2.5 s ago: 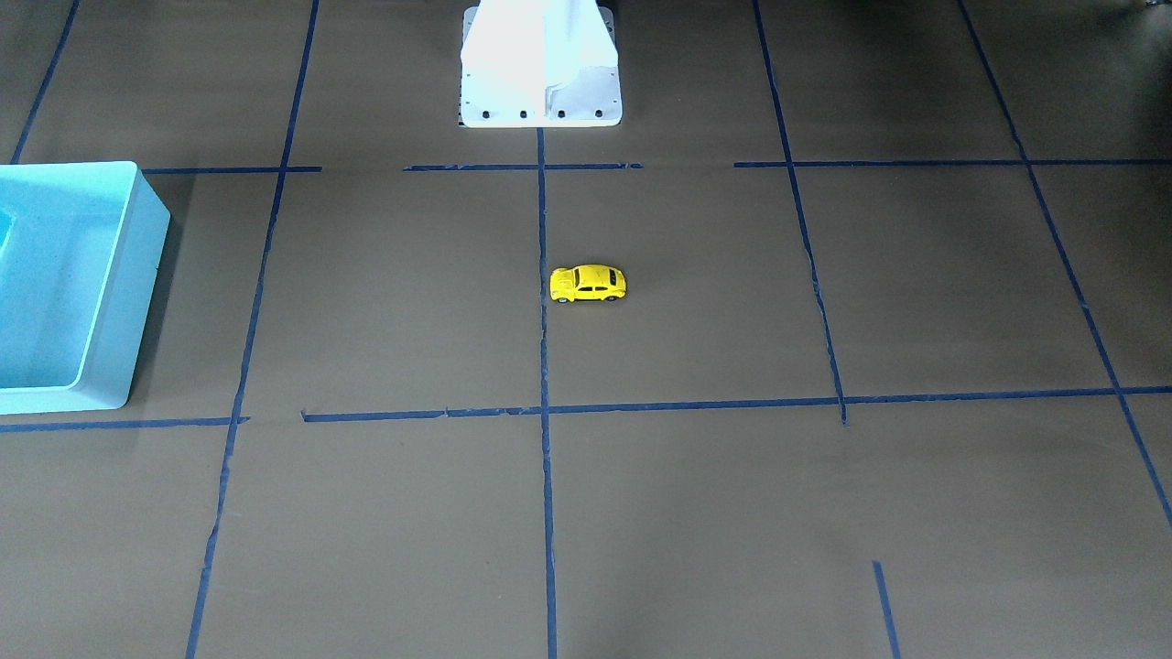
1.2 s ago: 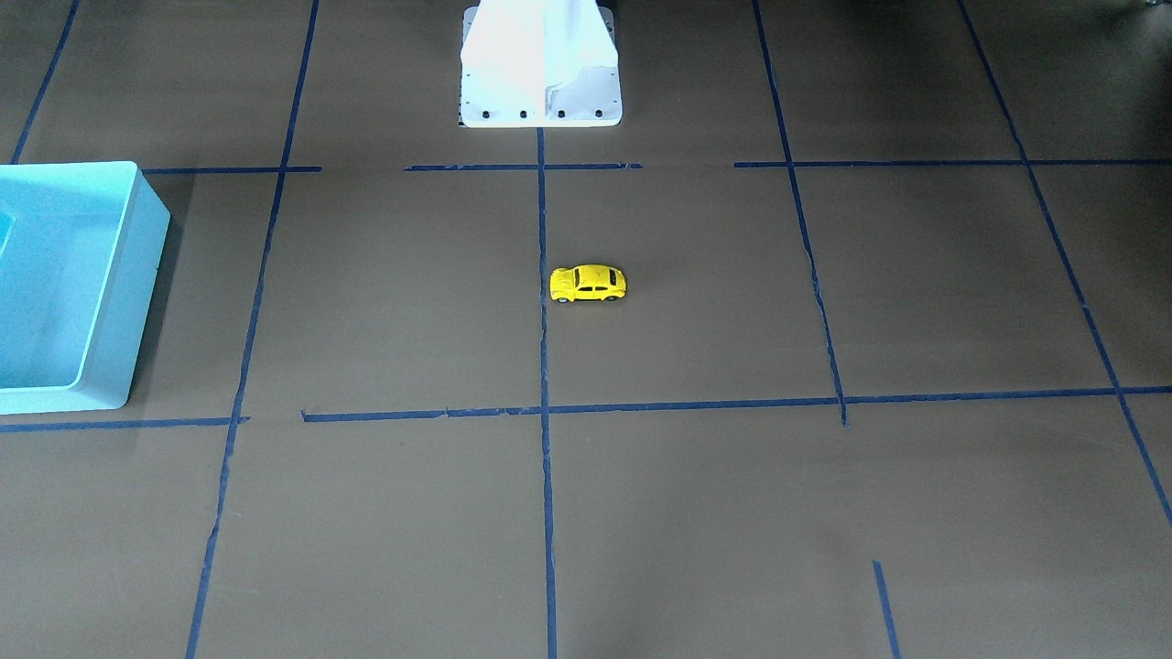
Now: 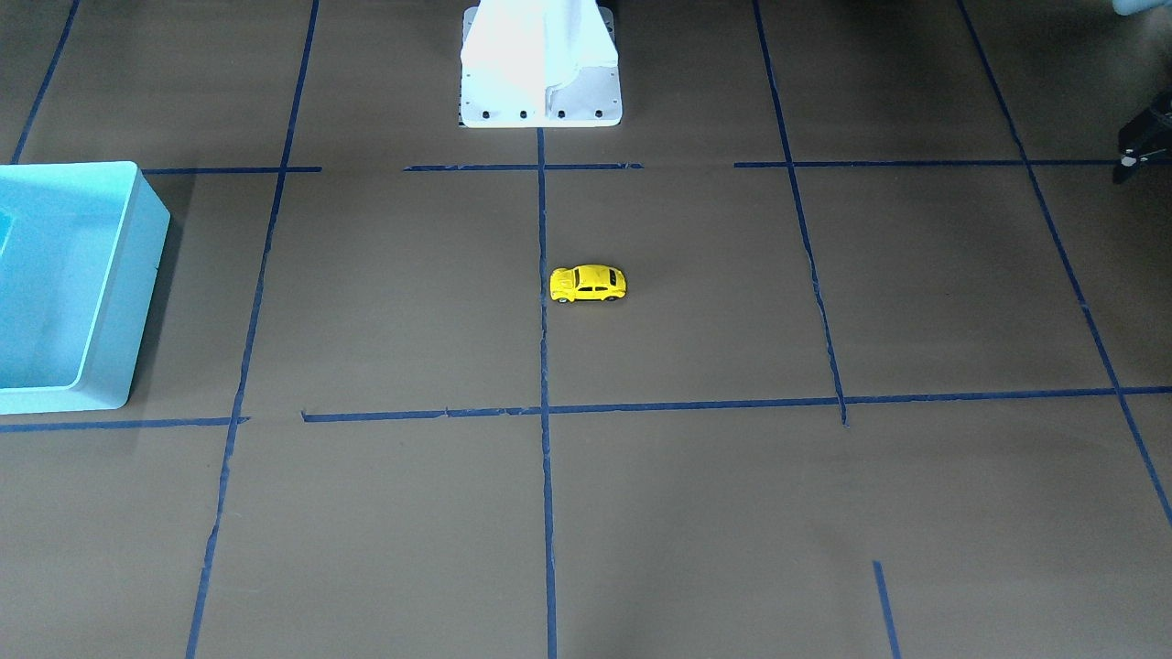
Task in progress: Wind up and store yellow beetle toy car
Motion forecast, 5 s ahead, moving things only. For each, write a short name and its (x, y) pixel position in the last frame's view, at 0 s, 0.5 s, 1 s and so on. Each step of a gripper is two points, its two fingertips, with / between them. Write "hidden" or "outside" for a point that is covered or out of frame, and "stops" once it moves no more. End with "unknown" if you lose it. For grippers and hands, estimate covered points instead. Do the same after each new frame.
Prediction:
robot's left gripper: outside/(1119, 178) (1049, 231)/(963, 196) (889, 236)/(827, 190) (721, 232)/(699, 178) (622, 256)/(624, 205) (611, 277)/(613, 225) (582, 305)/(584, 252) (571, 303)/(574, 250) (570, 301)/(574, 249) (572, 307)/(573, 255) (572, 306)/(574, 259)

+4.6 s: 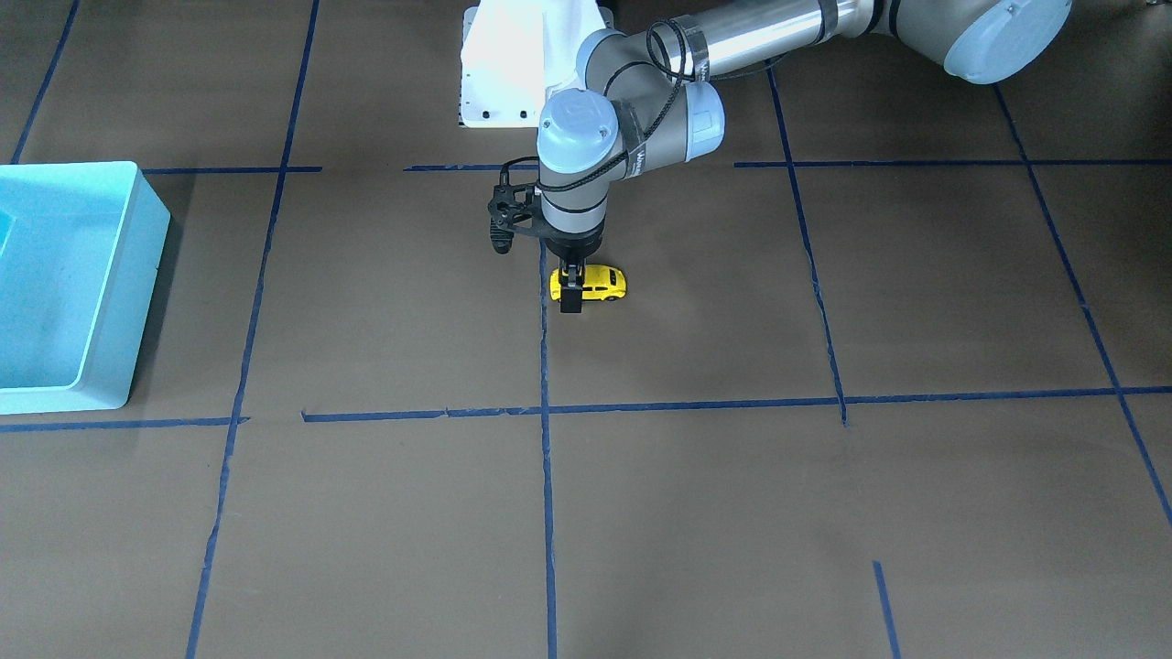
yellow beetle toy car: (588, 284) (588, 284) (586, 285) (579, 291) (576, 296) (573, 300) (614, 305) (657, 311) (638, 311) (532, 309) (288, 309)
robot's left gripper: (572, 307)/(573, 255) (572, 305)/(574, 260) (576, 301)/(577, 273) (569, 308)/(570, 279) (555, 313)/(557, 285) (558, 314)/(560, 287) (578, 314)/(580, 287) (630, 326)/(631, 299) (682, 331)/(682, 295) (708, 337)/(704, 283) (739, 330)/(732, 274)

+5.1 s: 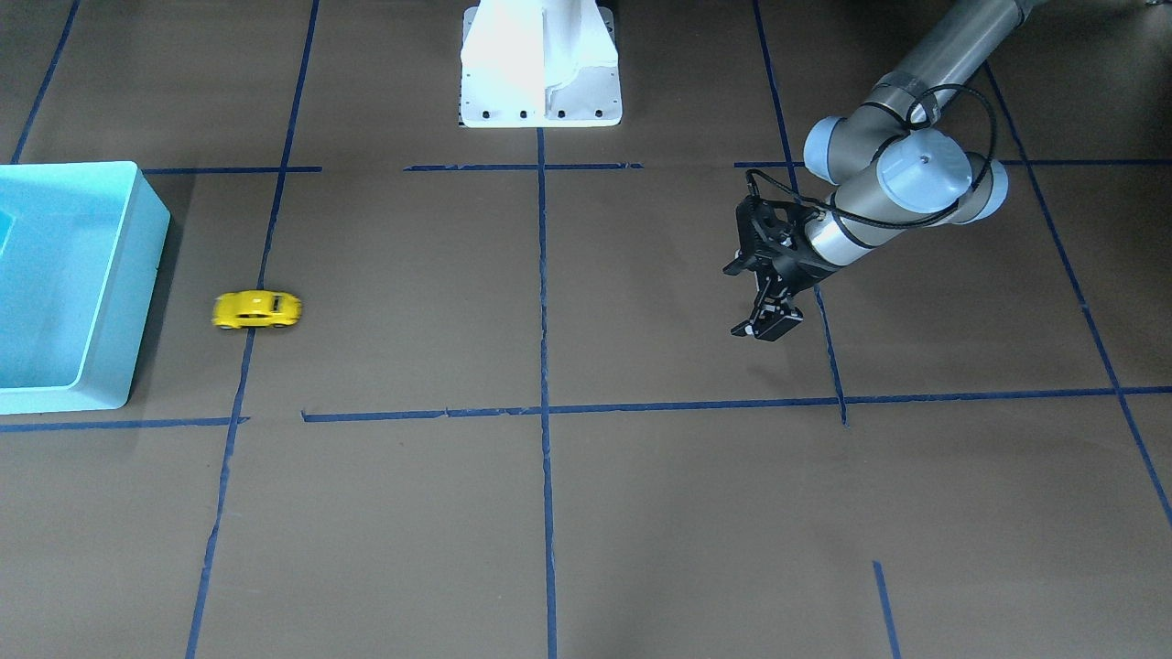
yellow beetle toy car: (256, 309) (216, 309) (201, 309) stops
robot's left gripper: (747, 330)/(738, 273) (844, 332)/(822, 270) (976, 312)/(931, 255) (1110, 302)/(1040, 267) outside/(1132, 253) outside outside outside outside outside outside
robot's right gripper: outside outside outside outside outside outside (29, 271)/outside (148, 274)/(105, 330) (205, 268)/(181, 323) (222, 273)/(206, 326) (226, 277)/(211, 329)

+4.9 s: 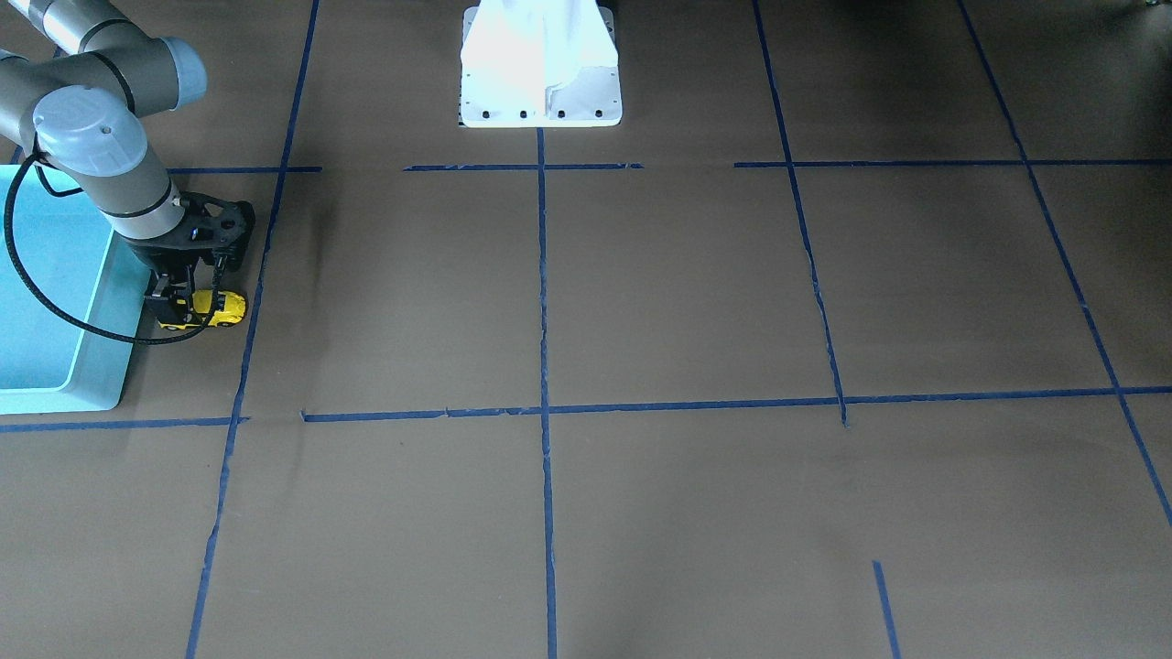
yellow beetle toy car: (201, 309) (200, 303) (198, 297) (159, 289) (97, 279) (36, 269) (12, 276) (14, 293) (21, 298) (29, 301) (35, 304)
robot's right gripper: (226, 276)/(211, 328) (224, 292)/(214, 329) (221, 301)/(212, 327) (176, 259)/(164, 285) (83, 239)/(70, 266) (30, 258)/(22, 286) (31, 286)/(23, 313) (37, 300)/(29, 326) (55, 304)/(47, 331) (64, 290)/(53, 332) (39, 264)/(16, 322)

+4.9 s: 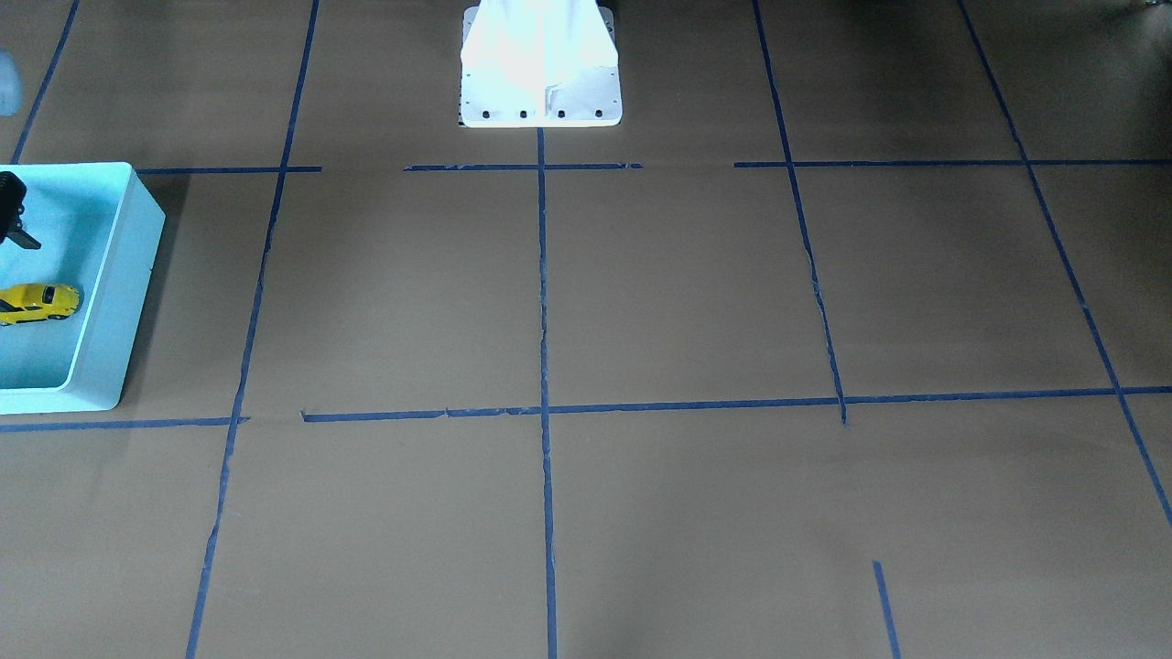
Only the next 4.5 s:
robot's right gripper: (50, 268)/(31, 324) outside outside outside outside outside outside outside outside outside

